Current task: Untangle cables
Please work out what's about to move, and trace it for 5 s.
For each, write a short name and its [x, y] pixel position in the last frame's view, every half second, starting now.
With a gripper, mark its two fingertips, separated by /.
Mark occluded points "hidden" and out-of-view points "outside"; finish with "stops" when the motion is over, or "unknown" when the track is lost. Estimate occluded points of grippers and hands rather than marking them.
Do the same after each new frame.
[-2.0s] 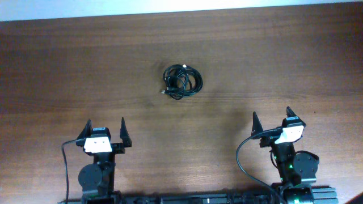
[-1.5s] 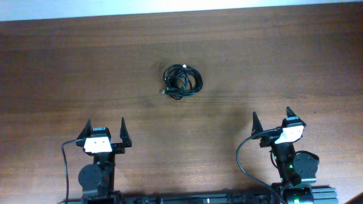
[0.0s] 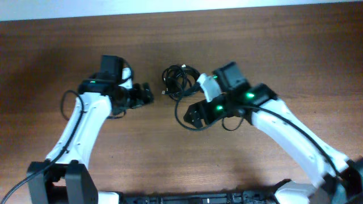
black cable with small plugs: [183, 82] [182, 82] [188, 90] [191, 96] [194, 102] [203, 136] [205, 152] [205, 152] [205, 151] [198, 108] [165, 33]
black cable with gold plugs: [183, 81] [181, 82] [185, 85] [187, 87] [186, 88] [189, 91] [191, 92] [191, 92] [191, 92] [191, 85] [193, 74]
black cable with black plugs: [181, 83] [180, 84] [184, 86] [185, 88] [182, 91] [181, 97] [183, 97] [183, 97] [183, 97] [183, 93] [184, 85]
robot's left gripper: [132, 105]/[156, 98] [103, 108]/[125, 93] [103, 110]/[125, 95] [102, 110]/[125, 95] [103, 110]/[124, 95] [112, 108]/[135, 95] [172, 134]/[195, 142] [194, 176]/[210, 187] [197, 185]/[205, 190] [203, 122]/[203, 122] outside
robot's right gripper: [187, 117]/[205, 109] [168, 85]/[182, 81] [171, 63]/[172, 63] [207, 109]/[228, 101] [186, 82]/[186, 82] [219, 11]/[219, 11] [263, 55]/[297, 64] [321, 48]/[355, 69] stops

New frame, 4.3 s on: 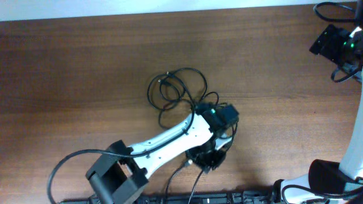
black cable with small plugs: [204, 150] [189, 47] [114, 33] [43, 31] [59, 49] [57, 49] [60, 43] stops
black cable with gold plugs: [191, 92] [193, 76] [194, 74] [196, 75] [196, 75] [196, 75] [196, 75] [196, 75] [196, 75] [191, 71] [184, 66]
black cable with black plugs: [183, 97] [183, 86] [186, 86] [189, 87] [189, 87] [189, 87] [189, 87] [189, 87] [189, 87] [189, 83] [189, 78]
robot's left gripper: [208, 173]/[208, 173] [172, 19]/[172, 19] outside outside [16, 32]/[35, 17] [50, 64]/[58, 58] [68, 56]/[68, 56] [45, 44]/[55, 20] [133, 65]/[157, 67] [142, 83]/[162, 87] [148, 84]/[148, 84]

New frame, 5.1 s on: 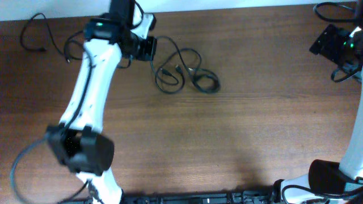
black cable with gold plugs: [183, 65] [181, 44] [170, 84] [171, 85] [173, 81] [179, 70] [188, 56] [192, 50] [191, 50] [182, 45] [182, 46]
black cable with black plugs: [189, 76] [183, 69] [160, 105] [160, 105] [161, 103] [166, 96] [175, 86] [178, 82] [177, 83] [171, 80] [171, 81]
robot's left gripper: [153, 58]/[153, 58] [167, 23]/[167, 23] [146, 65]/[161, 65] [163, 96]/[177, 98] [172, 101]/[173, 101] [181, 32]/[181, 32] [193, 38]/[193, 38] [192, 37]/[192, 37] [191, 36]/[191, 36] [166, 27]/[166, 27] [172, 30]/[172, 30]
robot's right gripper: [321, 48]/[355, 69] [321, 48]/[355, 69] [321, 48]/[355, 69] [321, 48]/[355, 69] [321, 48]/[355, 69] [321, 49]/[355, 69] [253, 54]/[275, 65] [216, 52]/[226, 59] [219, 62]/[219, 62] [267, 67]/[267, 67] [241, 66]/[260, 74]

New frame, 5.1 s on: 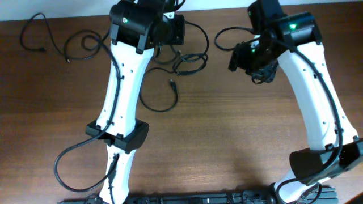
black cable with gold plugs: [183, 46] [183, 46] [183, 46] [185, 46] [183, 46] [174, 40] [163, 33] [165, 34] [185, 44] [189, 43] [185, 44]
black cable with black plugs: [172, 81] [172, 81] [172, 81] [173, 81] [172, 82] [167, 79] [163, 75] [163, 76] [173, 86] [176, 90] [177, 88]
robot's left gripper: [172, 31]/[172, 31] [172, 32]/[172, 32] [174, 33]/[174, 33] [179, 34]/[179, 34] [181, 35]/[181, 35] [161, 32]/[161, 32] [142, 18]/[142, 18] [138, 18]/[138, 18] [173, 32]/[173, 32] [181, 35]/[181, 35] [173, 32]/[173, 32]
robot's right gripper: [232, 67]/[254, 75] [208, 68]/[233, 73] [201, 52]/[225, 70] [202, 50]/[219, 66] [215, 60]/[215, 61] [267, 71]/[267, 71] [268, 74]/[269, 74] [205, 71]/[212, 71] [208, 67]/[225, 61] [213, 62]/[226, 55] [240, 59]/[240, 59]

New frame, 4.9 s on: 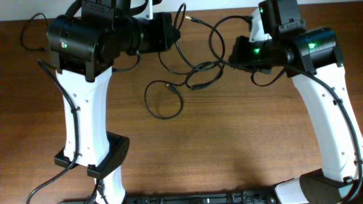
black cable with gold plugs: [189, 44] [166, 43] [167, 45] [124, 46] [82, 48] [54, 60] [48, 90] [51, 104] [62, 106] stops
black cable with black plugs: [179, 90] [169, 80] [171, 82] [201, 83] [232, 84] [250, 85] stops
robot's left gripper: [179, 34]/[179, 34] [154, 26]/[154, 26] [159, 28]/[159, 28] [141, 23]/[141, 23] [100, 18]/[100, 18] [33, 38]/[33, 38] [26, 93]/[26, 93] [40, 86]/[40, 86] [61, 114]/[61, 114] [56, 128]/[69, 106] [47, 118]/[61, 94]
robot's right gripper: [231, 59]/[231, 59] [207, 63]/[221, 65] [178, 60]/[192, 57] [257, 52]/[257, 52] [256, 60]/[262, 62] [233, 58]/[262, 70] stops

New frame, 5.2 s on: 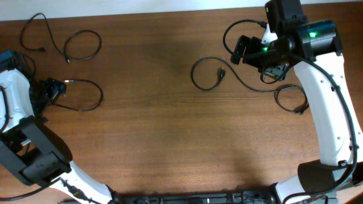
black cable with gold plugs: [62, 105] [62, 107] [65, 112] [66, 114] [63, 104] [62, 97] [62, 97] [63, 98] [65, 98] [59, 97] [60, 97]
robot's left gripper: [48, 119]/[63, 95] [44, 127]/[57, 103] [54, 151]/[64, 130] [54, 145]/[61, 134] [54, 118]/[54, 118] [27, 119]/[27, 93] [63, 95]/[75, 73] [60, 96]/[70, 85] [65, 91]/[65, 91] [50, 88]/[59, 91] [50, 90]/[64, 92]

